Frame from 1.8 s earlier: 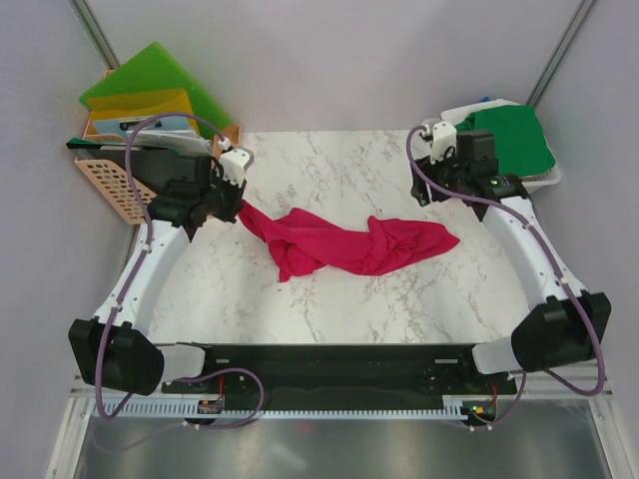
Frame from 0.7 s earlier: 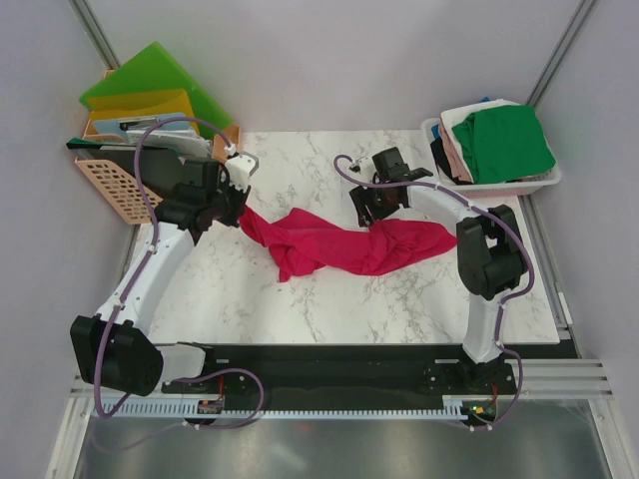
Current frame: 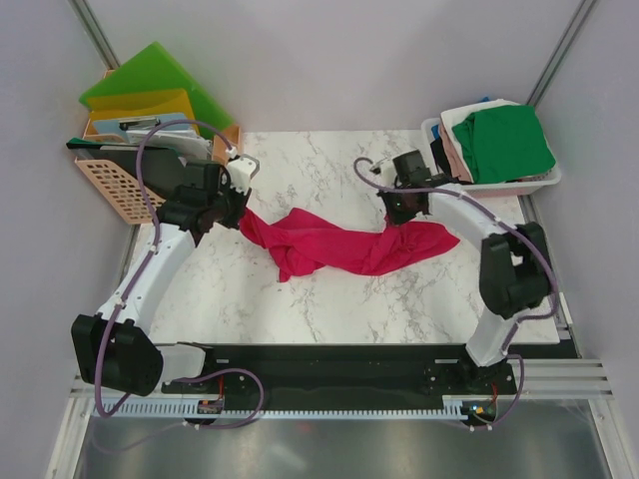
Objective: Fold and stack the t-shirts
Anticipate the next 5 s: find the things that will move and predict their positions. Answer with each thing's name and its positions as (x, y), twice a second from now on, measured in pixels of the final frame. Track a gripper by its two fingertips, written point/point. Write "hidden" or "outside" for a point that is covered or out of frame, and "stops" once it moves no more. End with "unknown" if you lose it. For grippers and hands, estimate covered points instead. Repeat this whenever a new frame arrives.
robot's right gripper: (391, 222)/(391, 222) (422, 224)/(448, 211) (400, 243)/(418, 235) (377, 228)/(393, 220) (383, 235)/(399, 227) (396, 240)/(396, 240) (407, 248)/(422, 238) (408, 263)/(425, 251) (419, 272)/(434, 264) (427, 288)/(439, 280) (418, 296)/(430, 287)

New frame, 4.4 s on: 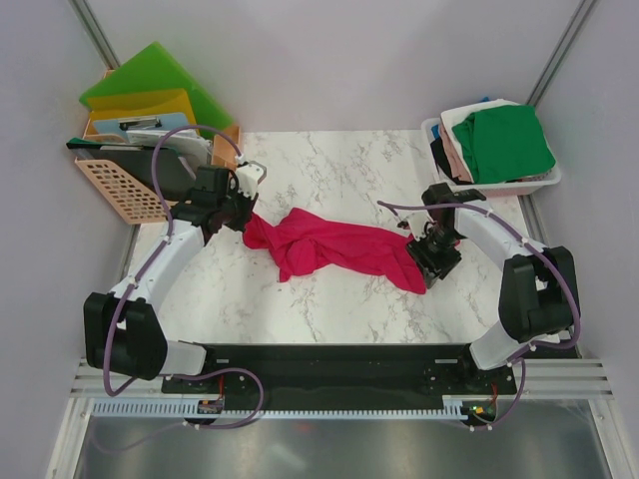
red t-shirt: (341, 247) (342, 247) (343, 247) (343, 247) (349, 243) (349, 243) (349, 243) (349, 243) (349, 243) (354, 239) (351, 224)
robot's left gripper: (251, 217)/(251, 217) (251, 217)/(251, 217) (251, 217)/(251, 217) (252, 217)/(252, 217) (254, 221)/(254, 221) (255, 224)/(255, 224) (254, 225)/(254, 225) (254, 226)/(254, 226) (254, 226)/(254, 226) (254, 226)/(254, 226) (227, 187)/(227, 187)
robot's right gripper: (427, 286)/(438, 279) (419, 297)/(430, 288) (421, 286)/(426, 282) (422, 268)/(422, 268) (407, 217)/(425, 205) (402, 238)/(420, 227) (395, 232)/(411, 224) (401, 224)/(417, 215) (405, 230)/(419, 222) (413, 228)/(413, 228) (453, 150)/(453, 150)

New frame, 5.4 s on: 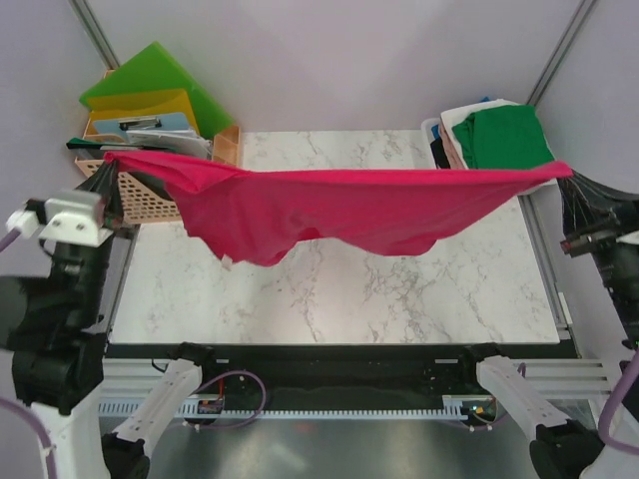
red t-shirt: (327, 205) (339, 256) (337, 260) (337, 243) (344, 185) (335, 227) (329, 259) (338, 271) (335, 243) (334, 236) (334, 237)
robot's left gripper: (117, 152)/(117, 152) (120, 161)/(120, 161) (201, 166)/(201, 166) (230, 163)/(230, 163) (152, 142)/(152, 142) (40, 172)/(40, 172) (69, 199)/(69, 199) (186, 193)/(186, 193) (227, 164)/(227, 164) (222, 135)/(241, 143) (218, 172)/(239, 182)
robot's right gripper: (564, 162)/(564, 162) (550, 160)/(550, 160) (459, 162)/(459, 162) (437, 146)/(437, 146) (549, 104)/(549, 104) (608, 121)/(608, 121) (594, 153)/(594, 153) (472, 173)/(472, 173) (421, 135)/(421, 135) (405, 144)/(427, 136) (427, 168)/(454, 158)

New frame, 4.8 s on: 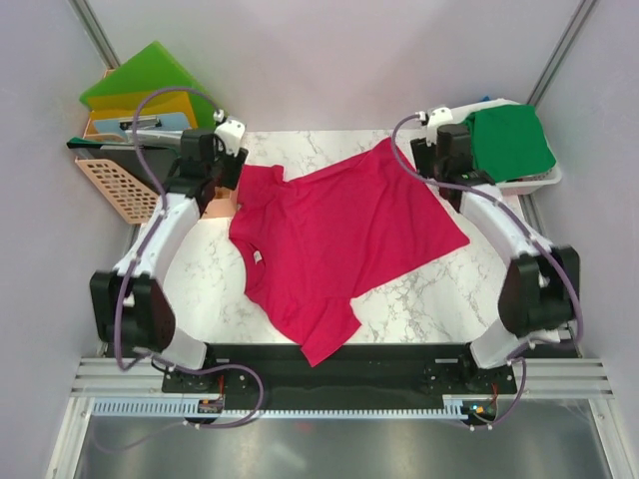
robot's left gripper: (215, 162)/(236, 171) (236, 201)/(255, 214) (186, 210)/(212, 219) (184, 213)/(210, 221) (188, 213)/(217, 223) (214, 224)/(246, 245) (272, 266)/(289, 293) (288, 284)/(301, 310) (293, 279)/(305, 306) (273, 278)/(287, 306) (274, 269)/(289, 298)
robot's right gripper: (424, 163)/(450, 155) (417, 240)/(437, 229) (361, 220)/(379, 203) (391, 192)/(411, 183) (404, 223)/(426, 212) (413, 230)/(434, 219) (411, 228)/(432, 217) (411, 221)/(432, 212) (413, 223)/(434, 213) (447, 237)/(470, 228) (453, 241)/(477, 231)

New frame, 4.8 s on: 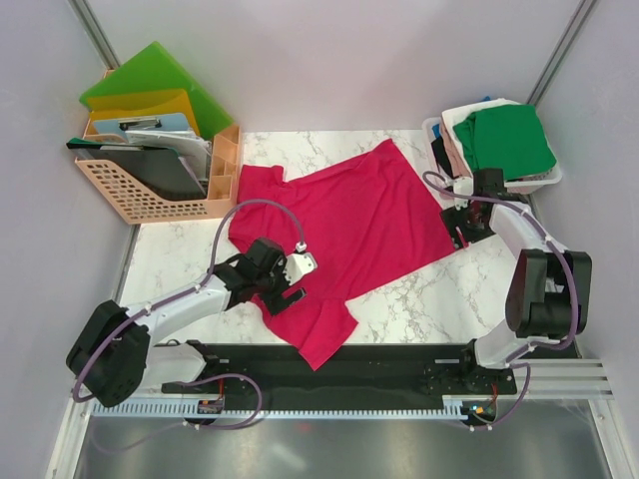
red t-shirt: (333, 239) (333, 239) (335, 240) (340, 240) (347, 245) (352, 249) stops
robot's left gripper: (273, 274)/(287, 302) (273, 268)/(289, 296) (271, 265)/(288, 294) (270, 267)/(287, 295) (272, 265)/(288, 292) (274, 268)/(289, 297) (262, 278)/(279, 305) (272, 220)/(294, 246) (274, 268)/(290, 296) (270, 283)/(285, 309) (256, 282)/(271, 310)
robot's right gripper: (455, 246)/(478, 236) (442, 243)/(464, 234) (441, 242)/(463, 234) (461, 238)/(461, 238) (481, 255)/(481, 255) (483, 278)/(506, 266) (473, 268)/(496, 258) (460, 243)/(484, 232) (461, 243)/(484, 232) (461, 245)/(484, 234) (464, 242)/(488, 230)

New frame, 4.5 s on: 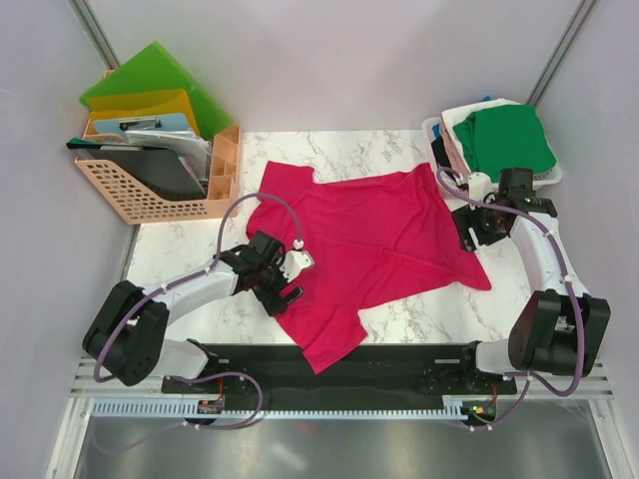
red t-shirt: (352, 249) (352, 249) (352, 249) (352, 249) (352, 250) (351, 252) (351, 253) (351, 253) (351, 253) (339, 256) (326, 258)
robot's left gripper: (269, 283)/(284, 309) (255, 282)/(270, 310) (271, 258)/(288, 286) (281, 270)/(296, 296) (279, 275)/(293, 301) (258, 283)/(271, 311) (249, 260)/(267, 287) (259, 268)/(276, 294) (281, 270)/(296, 295) (265, 272)/(281, 297) (245, 271)/(263, 292)
robot's right gripper: (461, 246)/(485, 234) (464, 242)/(488, 230) (462, 244)/(486, 232) (462, 245)/(486, 233) (461, 247)/(485, 236) (463, 251)/(487, 239) (445, 253)/(467, 235) (439, 260)/(460, 242) stops

